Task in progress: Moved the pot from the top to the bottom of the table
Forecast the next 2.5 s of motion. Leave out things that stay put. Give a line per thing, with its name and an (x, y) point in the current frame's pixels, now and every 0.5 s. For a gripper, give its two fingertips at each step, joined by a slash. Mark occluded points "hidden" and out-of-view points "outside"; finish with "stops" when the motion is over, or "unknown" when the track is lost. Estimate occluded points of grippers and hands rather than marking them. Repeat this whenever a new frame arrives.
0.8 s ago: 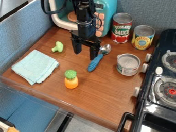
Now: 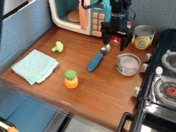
short silver tin can: (128, 64) (128, 65) (127, 66) (122, 72) (113, 83) (105, 91)
black robot gripper: (106, 44)/(122, 50) (113, 51)/(130, 58) (121, 57)/(137, 66) (119, 65)/(135, 75) (111, 74)/(127, 84) (105, 82)/(120, 92)

